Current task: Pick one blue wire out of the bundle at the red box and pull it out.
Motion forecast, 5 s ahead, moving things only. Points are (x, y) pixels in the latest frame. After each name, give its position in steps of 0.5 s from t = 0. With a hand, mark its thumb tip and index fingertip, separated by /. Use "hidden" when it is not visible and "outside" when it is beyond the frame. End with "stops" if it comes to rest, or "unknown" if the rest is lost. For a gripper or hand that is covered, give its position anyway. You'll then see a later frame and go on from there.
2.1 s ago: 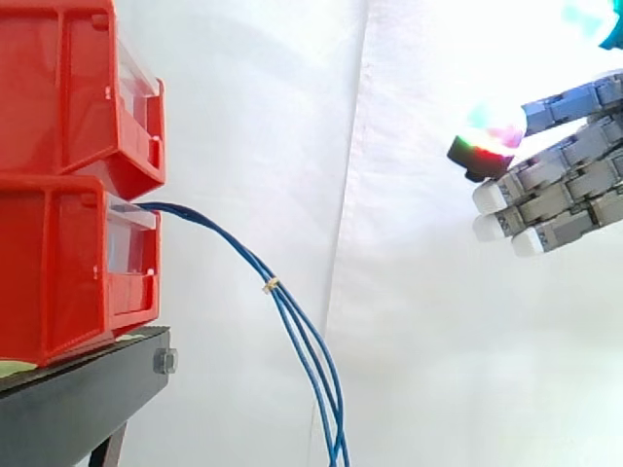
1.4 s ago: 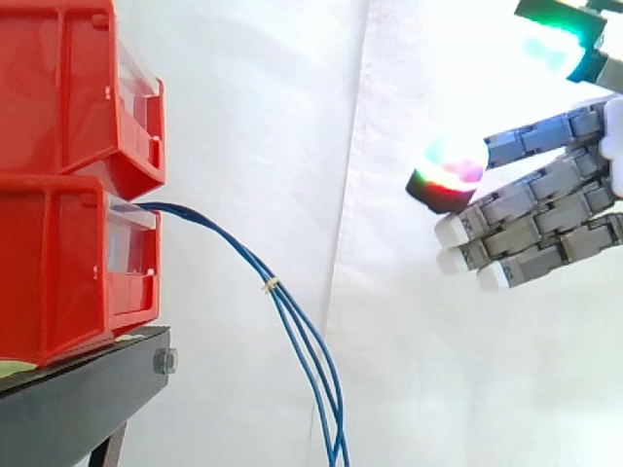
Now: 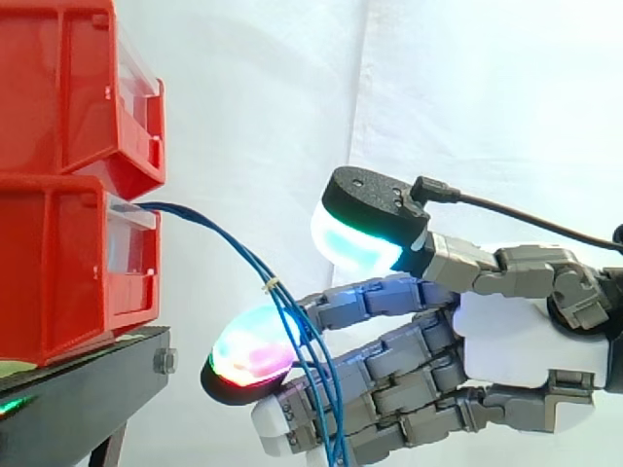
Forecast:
blue wire: (286, 294) (294, 290) (302, 286) (308, 281) (312, 275) (315, 270) (315, 263) (315, 251) (316, 247) (324, 243) (328, 240)
blue wire: (281, 296) (290, 293) (298, 290) (304, 285) (308, 279) (312, 272) (314, 268) (317, 259) (314, 251) (326, 252) (330, 250)
blue wire: (275, 298) (284, 294) (293, 290) (298, 286) (301, 281) (304, 275) (296, 276) (302, 268) (298, 267) (292, 265) (298, 263)
five-fingered robot hand: (333, 239)/(243, 342) (329, 247)/(252, 332) (325, 254)/(261, 321) (318, 255)/(263, 308) (309, 251)/(259, 291) (301, 247)/(256, 275) (302, 243)/(254, 272) (298, 217)/(256, 262) (296, 212)/(260, 257) (295, 197)/(262, 251) (293, 197)/(267, 247)

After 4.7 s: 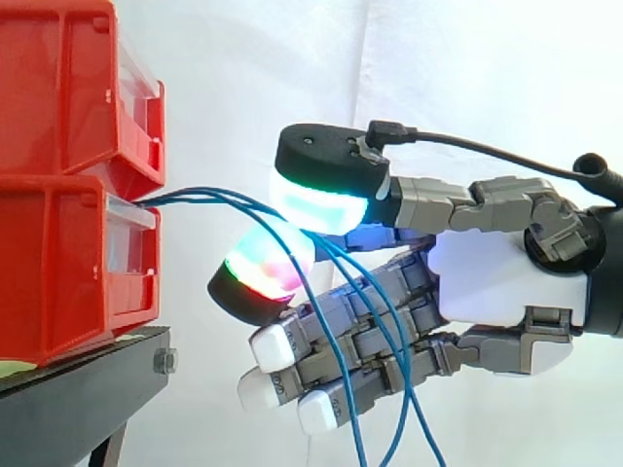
blue wire: (325, 242) (330, 239) (331, 239) (329, 241) (326, 241) (320, 237) (313, 233) (323, 234) (327, 231) (326, 226) (330, 222)
blue wire: (327, 251) (332, 249) (333, 249) (330, 250) (325, 246) (319, 242) (312, 237) (321, 239) (325, 237) (328, 233) (333, 229)
blue wire: (295, 264) (300, 263) (301, 263) (298, 264) (296, 263) (294, 260) (291, 257) (295, 258) (298, 255) (302, 251) (308, 247)
five-fingered robot hand: (293, 203)/(265, 248) (294, 192)/(268, 246) (294, 192)/(270, 244) (295, 195)/(270, 246) (297, 193)/(271, 247) (299, 206)/(269, 245) (300, 219)/(268, 242) (295, 201)/(268, 238) (294, 191)/(269, 234) (294, 187)/(271, 229) (301, 185)/(276, 226)

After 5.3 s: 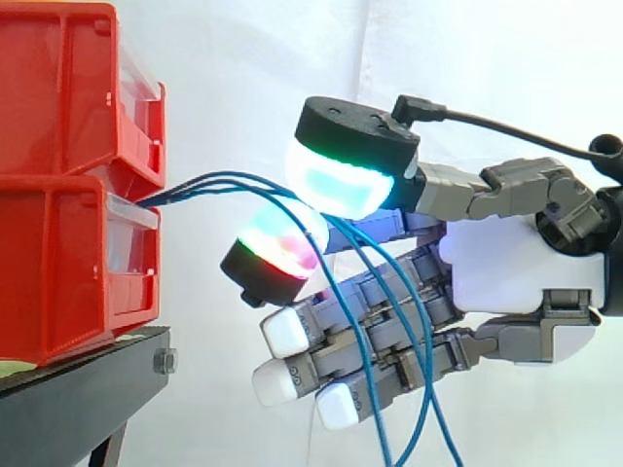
blue wire: (338, 220) (354, 216) (352, 211) (352, 205) (351, 205) (349, 205) (340, 202) (343, 204) (332, 211) (329, 209) (332, 194)
blue wire: (338, 226) (355, 226) (352, 220) (354, 214) (355, 214) (353, 214) (345, 212) (345, 216) (332, 215) (328, 210) (333, 197)
blue wire: (313, 246) (332, 242) (327, 238) (331, 233) (331, 232) (330, 234) (321, 235) (318, 237) (319, 237) (320, 235) (333, 224)
five-fingered robot hand: (310, 186)/(282, 224) (311, 175)/(295, 220) (313, 169)/(294, 216) (309, 164)/(294, 209) (308, 167)/(294, 208) (310, 168)/(293, 209) (314, 166)/(287, 207) (316, 167)/(285, 209) (318, 180)/(289, 213) (319, 182)/(291, 212) (322, 170)/(299, 201)

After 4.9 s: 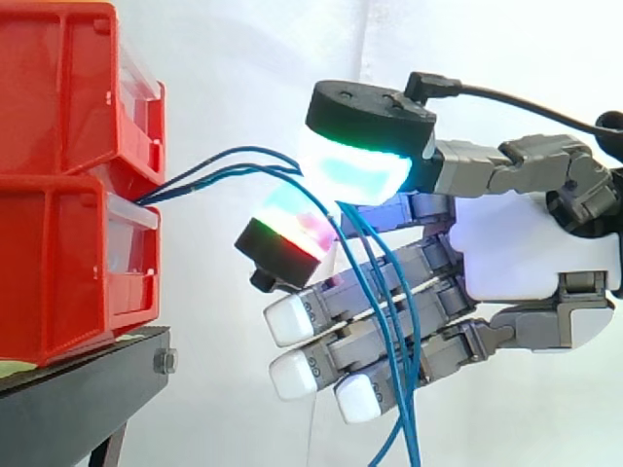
blue wire: (328, 194) (349, 196) (353, 197) (355, 199) (357, 202) (358, 204) (360, 207) (357, 216) (355, 215) (351, 227) (337, 250)
blue wire: (328, 195) (350, 205) (354, 207) (355, 209) (355, 211) (355, 212) (359, 213) (363, 210) (354, 208) (353, 219) (341, 239)
blue wire: (333, 223) (333, 228) (326, 223) (323, 223) (323, 225) (323, 227) (330, 229) (332, 230) (310, 238) (292, 258) (283, 277)
five-fingered robot hand: (323, 172)/(300, 201) (315, 161)/(298, 201) (322, 171)/(296, 201) (326, 174)/(297, 203) (329, 175)/(298, 205) (331, 175)/(299, 207) (317, 144)/(302, 208) (317, 165)/(309, 207) (325, 147)/(309, 207) (323, 167)/(312, 222) (331, 213)/(321, 257)

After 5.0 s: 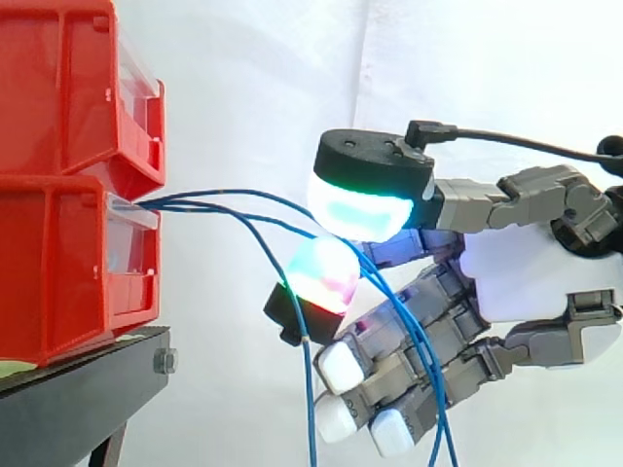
blue wire: (337, 250) (329, 266) (325, 278) (323, 282) (322, 278) (331, 277) (335, 276) (340, 255) (352, 242) (368, 265) (383, 295)
blue wire: (341, 239) (331, 254) (324, 274) (322, 279) (320, 278) (327, 280) (329, 283) (332, 264) (345, 252) (357, 268) (368, 291)
blue wire: (283, 277) (292, 286) (292, 291) (293, 291) (294, 289) (293, 289) (293, 289) (278, 287) (280, 281) (283, 285) (286, 291)
five-fingered robot hand: (331, 213)/(321, 257) (338, 252)/(329, 291) (344, 303)/(333, 332) (356, 340)/(339, 352) (342, 292)/(324, 310) (332, 267)/(317, 290) (330, 260)/(312, 282) (327, 231)/(309, 262) (335, 217)/(322, 252) (372, 251)/(363, 284) (414, 296)/(410, 325)

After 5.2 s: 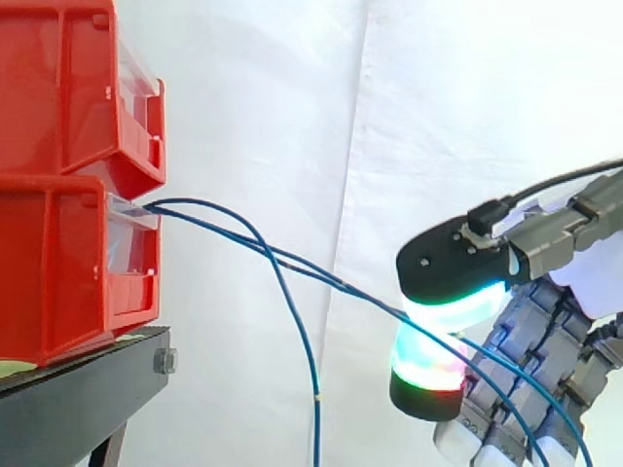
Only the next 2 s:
blue wire: (389, 307) (410, 275) (406, 264) (378, 253) (358, 231)
blue wire: (373, 301) (345, 279) (293, 290) (301, 298) (307, 301)
blue wire: (287, 293) (302, 279) (290, 283) (288, 285) (282, 285)
five-fingered robot hand: (431, 314)/(428, 341) (429, 275)/(428, 295) (417, 261)/(416, 281) (381, 245)/(378, 269) (349, 216)/(346, 244)

